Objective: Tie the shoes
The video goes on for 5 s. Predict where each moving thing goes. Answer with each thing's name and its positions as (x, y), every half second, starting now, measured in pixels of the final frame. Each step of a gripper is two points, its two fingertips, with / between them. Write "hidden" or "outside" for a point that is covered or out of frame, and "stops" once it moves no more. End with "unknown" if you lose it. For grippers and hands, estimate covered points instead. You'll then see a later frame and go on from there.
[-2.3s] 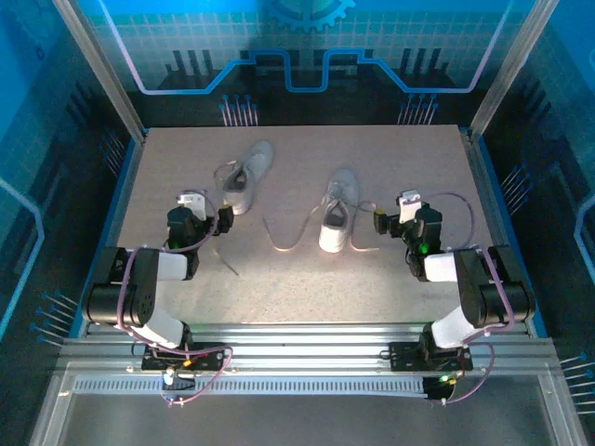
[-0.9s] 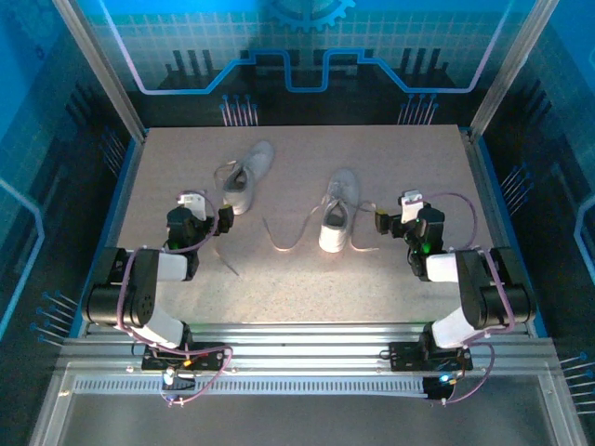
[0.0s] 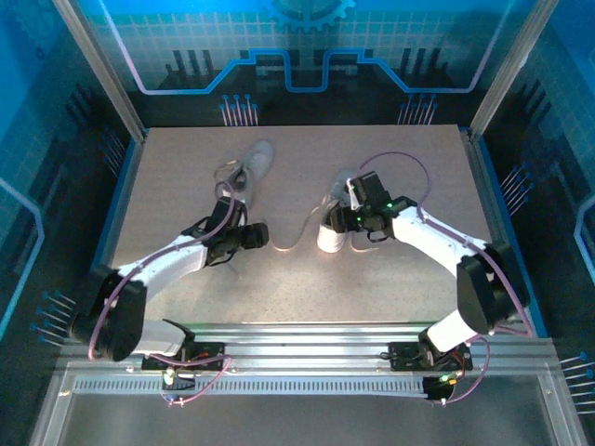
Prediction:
grey sneaker: (337, 210) (337, 213) (337, 219) (337, 221) (337, 221) (328, 228) (323, 232) stops
grey shoelace: (325, 224) (325, 225) (325, 230) (326, 231) (326, 231) (322, 233) (321, 232) (321, 231) (324, 228) (335, 224) (346, 221)
robot's left gripper: (242, 236)/(263, 234) (254, 232)/(270, 227) (261, 232)/(264, 231) (261, 218)/(261, 218) (274, 217)/(274, 217) (264, 211)/(265, 211) (269, 205)/(270, 205) (273, 200)/(273, 200) (277, 196)/(277, 196) (334, 151)/(334, 151) (371, 184)/(379, 189)
robot's right gripper: (338, 222)/(357, 219) (342, 226)/(342, 226) (332, 240)/(332, 240) (330, 242)/(337, 241) (334, 230)/(352, 230) (332, 236)/(332, 236) (330, 236)/(346, 234) (344, 262)/(360, 259) (355, 266)/(355, 266) (389, 227)/(389, 227) (399, 228)/(399, 228)

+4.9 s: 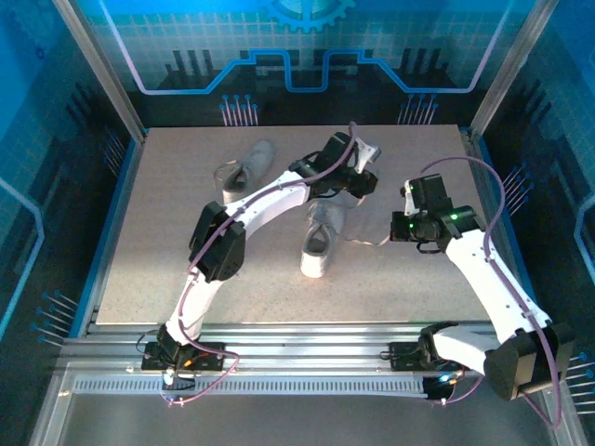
grey shoelace: (345, 221) (347, 220) (337, 207) (327, 215) (327, 215) (327, 215) (327, 215) (326, 216) stops
robot's left gripper: (372, 182)/(374, 183) (344, 167)/(359, 173) (261, 175)/(277, 175) (234, 194)/(250, 193) (255, 196)/(264, 210) (279, 204)/(279, 218) (275, 211)/(275, 226) (275, 209)/(273, 226) (275, 217)/(270, 231) (277, 210)/(274, 223) (271, 204)/(282, 212)
robot's right gripper: (397, 228)/(397, 228) (383, 207)/(383, 207) (297, 170)/(297, 170) (275, 213)/(284, 208) (305, 208)/(315, 204) (330, 231)/(343, 229) (325, 241)/(338, 239) (336, 244)/(336, 244) (335, 246)/(345, 241) (340, 240)/(350, 235) (333, 238)/(343, 234)

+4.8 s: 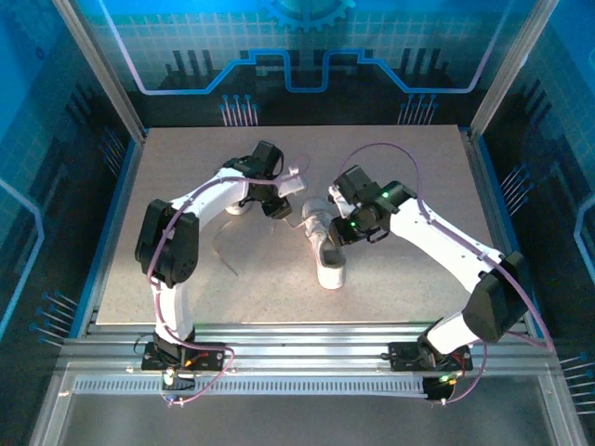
robot's left gripper: (280, 200)/(286, 212) (268, 216)/(280, 219) (269, 225)/(269, 225) (284, 211)/(284, 211) (290, 214)/(291, 214) (292, 217)/(292, 217) (287, 219)/(288, 217) (284, 206)/(284, 206) (284, 203)/(284, 203) (283, 205)/(283, 205) (283, 208)/(284, 206)
robot's right gripper: (337, 238)/(348, 233) (327, 238)/(337, 234) (312, 242)/(321, 238) (298, 243)/(310, 240) (283, 235)/(296, 233) (288, 226)/(288, 226) (302, 224)/(302, 224) (286, 231)/(296, 225) (280, 223)/(289, 219) (284, 218)/(284, 218) (293, 222)/(293, 222)

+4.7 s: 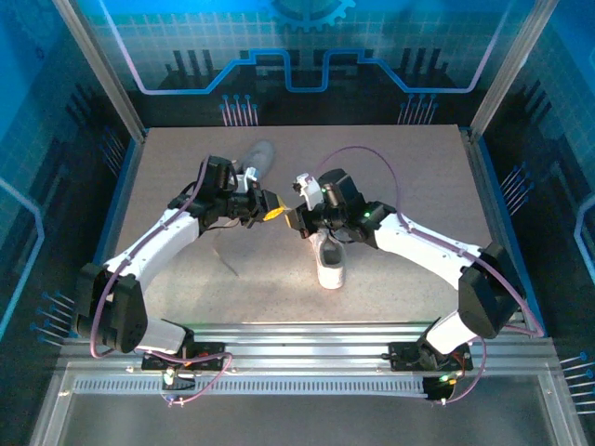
robot's left gripper: (283, 208)/(284, 207) (281, 207)/(284, 204) (285, 219)/(288, 230) (304, 219)/(305, 234) (315, 227)/(315, 233) (309, 230)/(309, 231) (291, 234)/(291, 234) (287, 236)/(287, 236) (284, 241)/(284, 241) (285, 242)/(285, 242) (301, 245)/(301, 245)
robot's right gripper: (288, 217)/(288, 217) (295, 226)/(295, 226) (306, 236)/(306, 236) (311, 241)/(311, 241) (312, 241)/(312, 241) (312, 238)/(318, 229) (322, 232)/(331, 223) (313, 233)/(322, 222) (315, 238)/(321, 227) (319, 228)/(319, 228) (320, 228)/(320, 228)

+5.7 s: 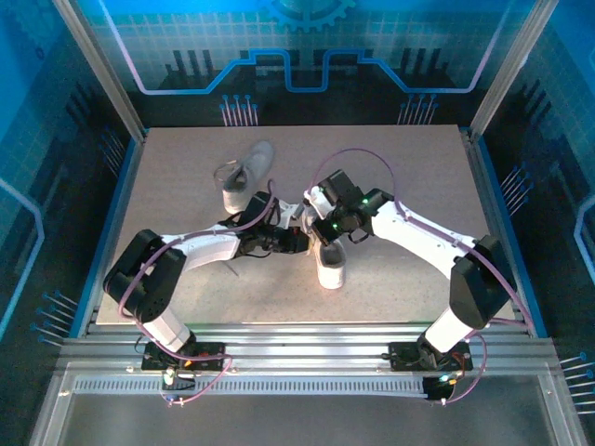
robot's left gripper: (311, 245)/(311, 245) (318, 247)/(319, 247) (322, 247)/(322, 247) (323, 248)/(323, 249) (323, 249)/(323, 249) (323, 249)/(323, 249) (323, 250)/(323, 250) (322, 246)/(323, 247) (311, 238)/(317, 245) (328, 219)/(334, 228) (331, 220)/(331, 220)
robot's right gripper: (318, 230)/(318, 230) (318, 231)/(319, 231) (324, 219)/(335, 216) (324, 229)/(335, 228) (322, 227)/(331, 228) (320, 225)/(328, 226) (323, 225)/(323, 225) (325, 219)/(325, 219) (332, 209)/(332, 209) (334, 205)/(334, 205) (347, 192)/(362, 194)

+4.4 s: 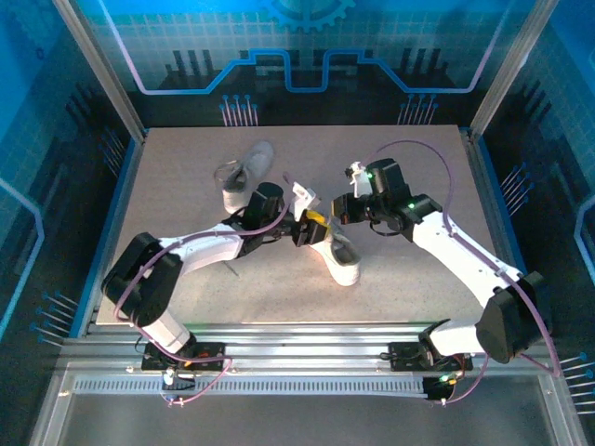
grey shoelace: (334, 221) (336, 221) (338, 220) (337, 222) (337, 222) (342, 217) (340, 227) (320, 234) (308, 240) (307, 241) (317, 244)
robot's left gripper: (324, 221)/(330, 229) (333, 219)/(333, 219) (330, 220)/(330, 220) (329, 219)/(329, 220) (323, 219)/(324, 219) (305, 205)/(305, 205) (265, 238)/(265, 238) (197, 255)/(197, 255) (148, 271)/(148, 271) (155, 267)/(155, 267) (176, 261)/(176, 261)
robot's right gripper: (334, 207)/(334, 207) (337, 198)/(349, 198) (354, 205)/(370, 209) (355, 214)/(369, 216) (372, 214)/(372, 214) (407, 198)/(407, 198) (437, 182)/(437, 182) (440, 186)/(440, 186) (442, 193)/(442, 193) (452, 190)/(452, 190) (442, 193)/(445, 192)

